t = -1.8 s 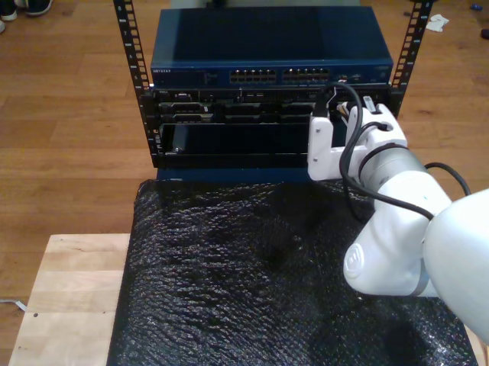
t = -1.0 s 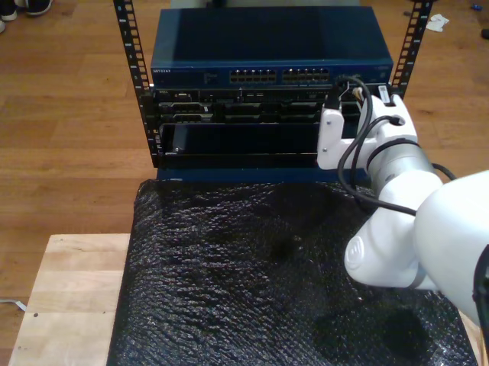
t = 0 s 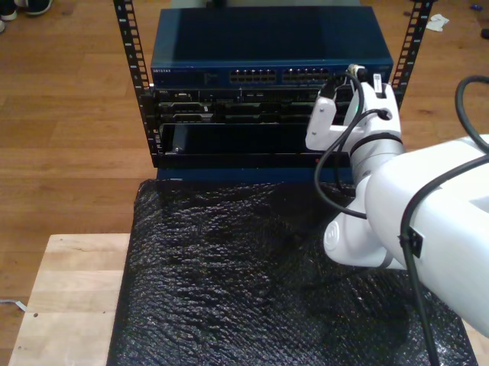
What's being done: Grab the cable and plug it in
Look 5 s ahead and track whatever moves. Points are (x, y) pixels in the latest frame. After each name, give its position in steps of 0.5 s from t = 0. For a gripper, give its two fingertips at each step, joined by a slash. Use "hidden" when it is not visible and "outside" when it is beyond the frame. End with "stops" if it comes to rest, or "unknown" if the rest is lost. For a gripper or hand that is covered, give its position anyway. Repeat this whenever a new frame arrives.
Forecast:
yellow ethernet cable: (417, 180) (407, 183) (402, 180) (399, 178) (395, 177) stops
robot's right gripper: (362, 79)/(364, 75) (350, 88)/(351, 84) (346, 86)/(347, 82) (342, 92)/(343, 88) (336, 86)/(337, 82) (332, 87)/(333, 83) (332, 87)/(333, 83) (333, 86)/(334, 83) stops

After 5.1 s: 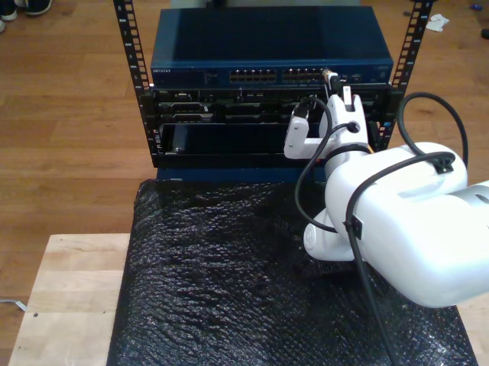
yellow ethernet cable: (394, 174) (394, 174) (393, 174) (393, 173) (393, 172) (392, 171) (391, 171) (391, 170) (391, 168) (397, 167) (402, 163)
robot's right gripper: (335, 84)/(337, 81) (334, 86)/(335, 82) (334, 85)/(335, 81) (330, 85)/(331, 81) (331, 84)/(332, 81) (328, 82)/(329, 78) (326, 84)/(327, 79) (322, 89)/(325, 81) (319, 104)/(325, 77) (337, 113)/(339, 71) (407, 129)/(395, 86)

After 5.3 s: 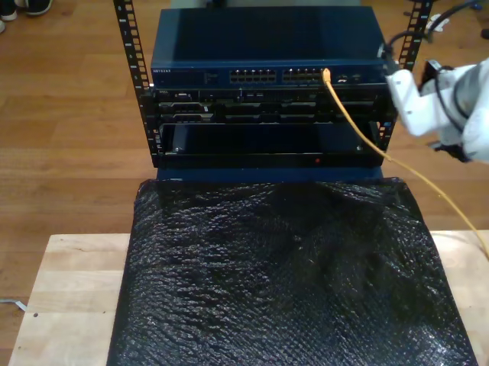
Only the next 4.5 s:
robot's right gripper: (445, 148)/(428, 104) outside outside outside outside outside outside outside stops

